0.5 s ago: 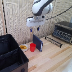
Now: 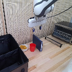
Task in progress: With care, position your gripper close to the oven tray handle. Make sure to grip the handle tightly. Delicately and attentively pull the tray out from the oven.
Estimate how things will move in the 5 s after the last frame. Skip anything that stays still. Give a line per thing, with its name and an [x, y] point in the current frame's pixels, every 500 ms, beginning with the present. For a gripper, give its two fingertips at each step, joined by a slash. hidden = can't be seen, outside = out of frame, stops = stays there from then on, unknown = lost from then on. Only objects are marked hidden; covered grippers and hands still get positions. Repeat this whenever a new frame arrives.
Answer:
gripper: [40, 29]/[34, 31] [43, 28]/[38, 31] [46, 26]/[41, 30] [50, 25]/[45, 30] [53, 26]/[49, 31] [55, 28]/[52, 33] [58, 30]/[54, 34] [60, 31]/[57, 35] [63, 31]/[59, 35] [65, 32]/[61, 36] [65, 32]/[62, 36]

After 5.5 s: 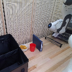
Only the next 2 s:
dark oven tray: [67, 32] [67, 32] [67, 32] [66, 33] [64, 34]
gripper: [64, 32]/[63, 33] [63, 33]/[63, 33] [63, 33]/[63, 33] [61, 34]/[61, 34] [57, 35]/[57, 35]

